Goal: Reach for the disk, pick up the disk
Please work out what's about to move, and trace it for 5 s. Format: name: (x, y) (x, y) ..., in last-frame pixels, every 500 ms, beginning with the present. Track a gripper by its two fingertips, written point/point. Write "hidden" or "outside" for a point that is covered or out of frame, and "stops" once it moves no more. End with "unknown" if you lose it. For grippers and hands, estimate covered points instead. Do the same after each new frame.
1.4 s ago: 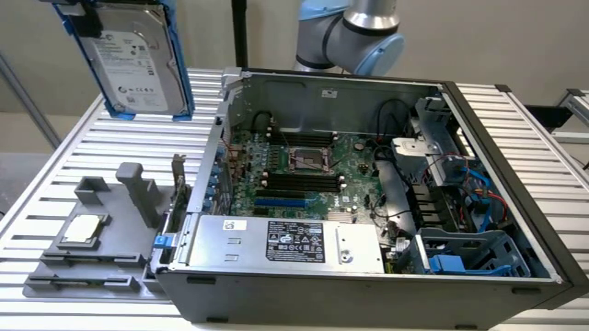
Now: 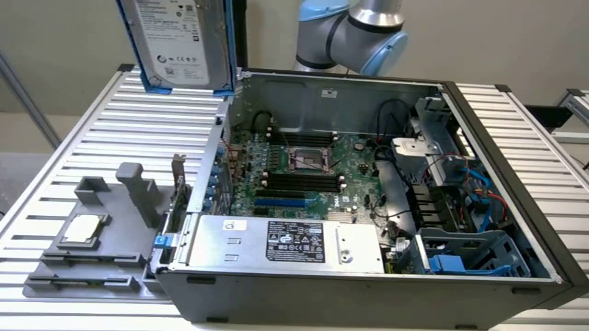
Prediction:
hard drive in blue caddy: (179, 29) (199, 32) (212, 37) (226, 43) (244, 49) (267, 55) (287, 60) (311, 65) (335, 69) (360, 73) (389, 76)
robot gripper: outside outside (175, 3)/(178, 0) (185, 7)/(187, 1) (202, 13)/(205, 6) (228, 20)/(229, 13) (250, 26)/(251, 19) (274, 32)/(275, 25) (299, 38)/(299, 31) (325, 44)/(324, 36) (355, 51)/(353, 42)

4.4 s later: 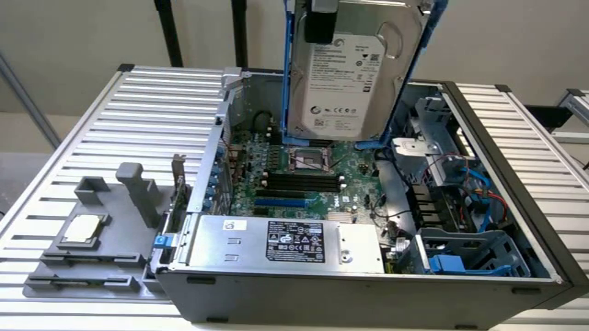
hard drive in blue caddy: (354, 73) (383, 75) (413, 80) (445, 85) (470, 94) (493, 104) (516, 114) (536, 129) (554, 145) stops
robot gripper: (318, 43)/(318, 35) (349, 50)/(347, 41) (381, 56)/(379, 47) (417, 64)/(414, 55) (449, 74)/(444, 65) (479, 85)/(474, 75) (510, 96)/(504, 86) (536, 113)/(529, 103) (560, 131)/(552, 120) stops

